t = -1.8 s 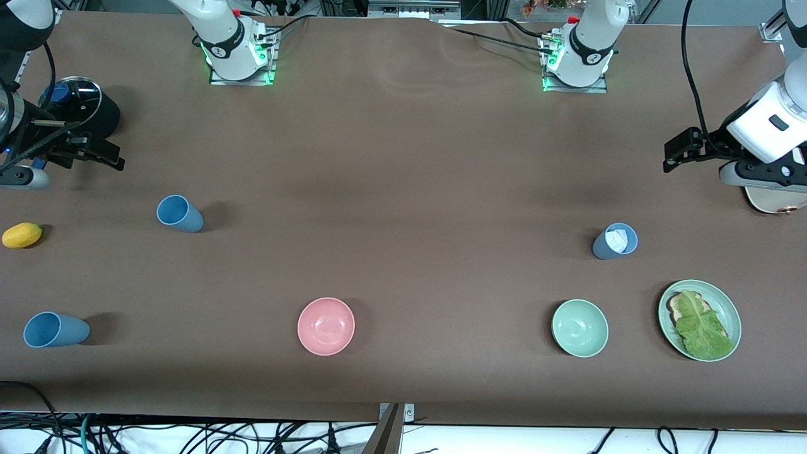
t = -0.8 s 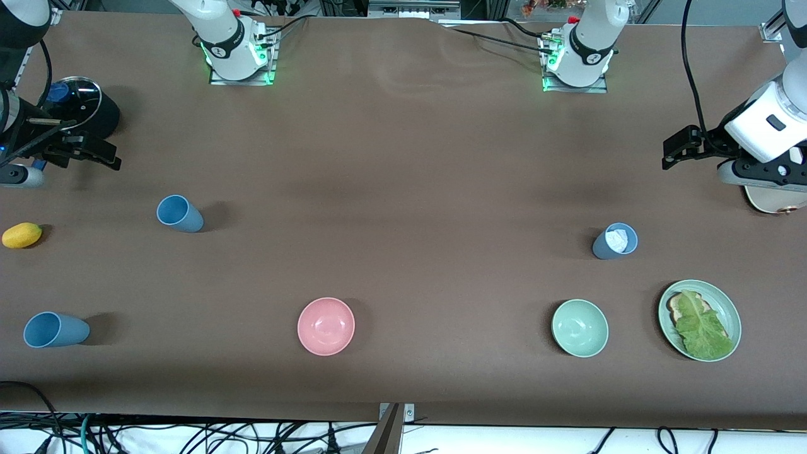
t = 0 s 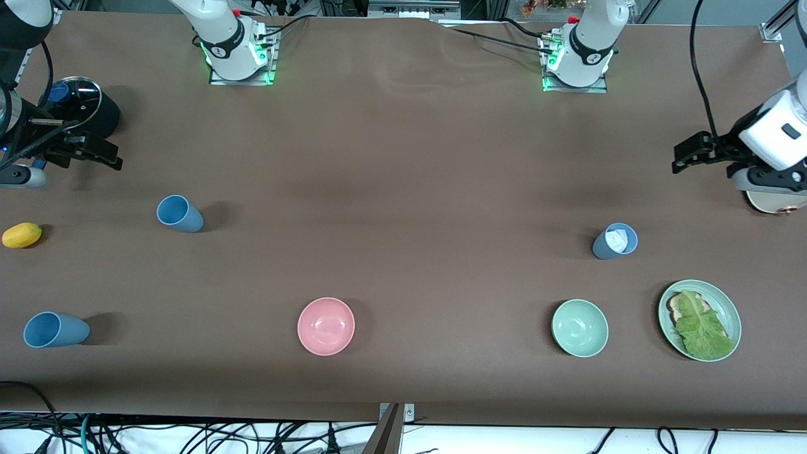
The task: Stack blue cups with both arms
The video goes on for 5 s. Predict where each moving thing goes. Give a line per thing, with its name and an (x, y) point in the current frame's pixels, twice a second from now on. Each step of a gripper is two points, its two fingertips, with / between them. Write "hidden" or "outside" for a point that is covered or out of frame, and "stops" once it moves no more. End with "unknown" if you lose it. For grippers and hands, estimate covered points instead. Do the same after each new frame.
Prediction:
blue cup with white inside: (615, 241) (615, 241) (615, 241) (615, 241) (615, 241) (615, 241) (603, 241) (582, 241) (503, 219) (448, 199) (437, 198)
robot's left gripper: (677, 168)/(727, 172) (683, 169)/(733, 173) (682, 170)/(732, 174) (682, 210)/(727, 213) (648, 240)/(685, 245) (622, 237)/(649, 241) (628, 241)/(629, 241) (599, 243)/(599, 243) (517, 217)/(517, 218) (458, 194)/(459, 194) (447, 198)/(455, 197)
robot's right gripper: (71, 164)/(118, 166) (73, 164)/(120, 166) (73, 164)/(121, 166) (73, 165)/(121, 167) (98, 199)/(142, 202) (119, 210)/(159, 212) (151, 219)/(188, 226) (164, 219)/(199, 224) (176, 215)/(208, 220) (185, 216)/(203, 219) (184, 216)/(189, 216)

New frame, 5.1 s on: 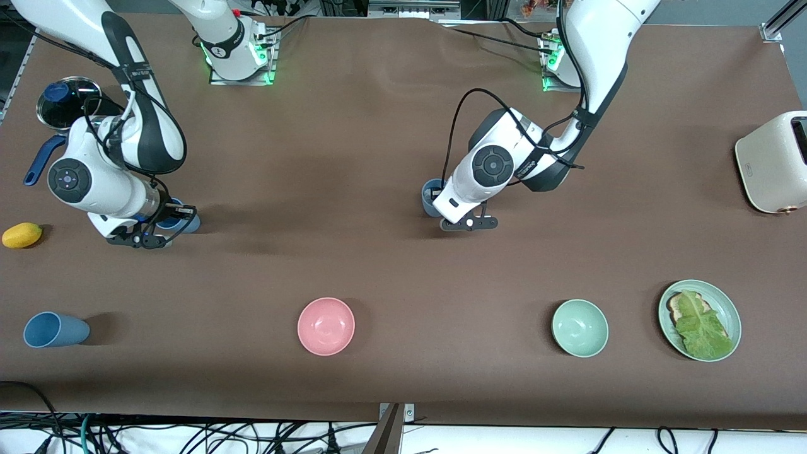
blue cup: (178, 214) (231, 207) (284, 199) (337, 192) (386, 198) (415, 203) (429, 207) (435, 205) (437, 200) stops
robot's left gripper: (446, 198)/(458, 197) (498, 201)/(537, 199) (610, 213)/(653, 215) (661, 193)/(712, 195) (655, 175)/(704, 177) (656, 174)/(704, 176) stops
robot's right gripper: (184, 216)/(186, 216) (187, 216)/(188, 217) (251, 208)/(252, 208) (347, 185)/(348, 185) (403, 189)/(404, 189) (426, 198)/(427, 198) (437, 201)/(439, 202) (443, 202)/(444, 202) (440, 198)/(441, 199) (443, 192)/(444, 192) (441, 188)/(443, 189)

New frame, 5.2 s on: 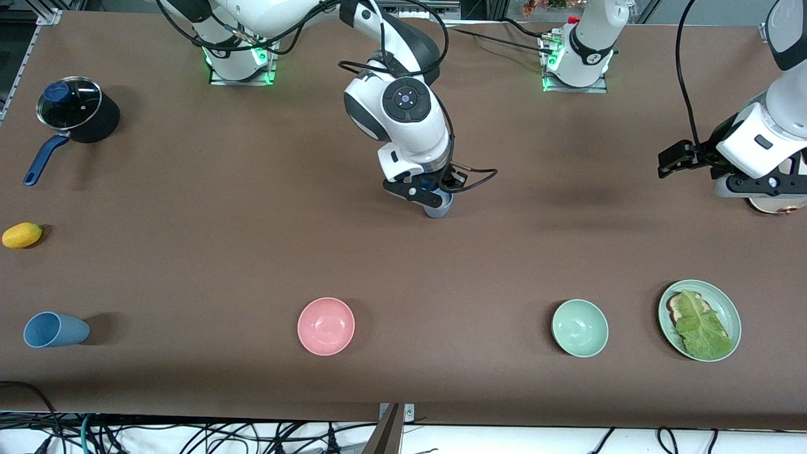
robot's right gripper: (442, 186)/(444, 187) (443, 185)/(444, 185) (442, 182)/(443, 183) (443, 183)/(445, 184) (440, 182)/(452, 186) (430, 178)/(459, 189) (379, 185)/(417, 195) (310, 199)/(352, 207) (219, 221)/(263, 227) (155, 234)/(201, 240) (118, 223)/(164, 230)

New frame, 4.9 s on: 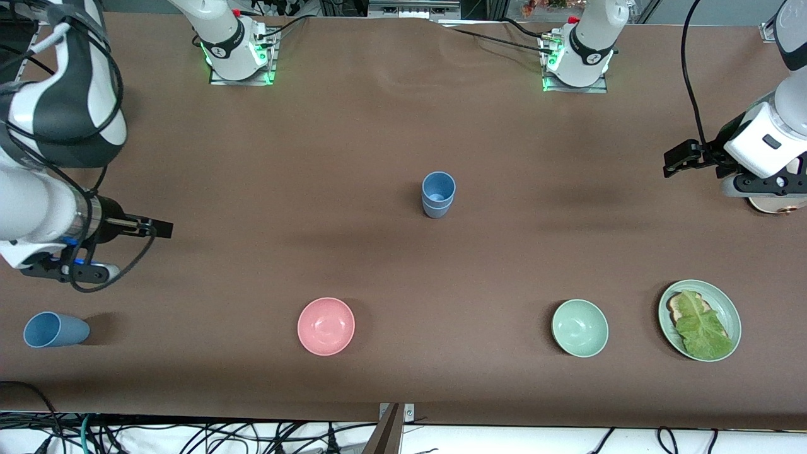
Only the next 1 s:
robot's right gripper: (122, 226)/(167, 232) (85, 187)/(131, 193) (75, 182)/(123, 185)

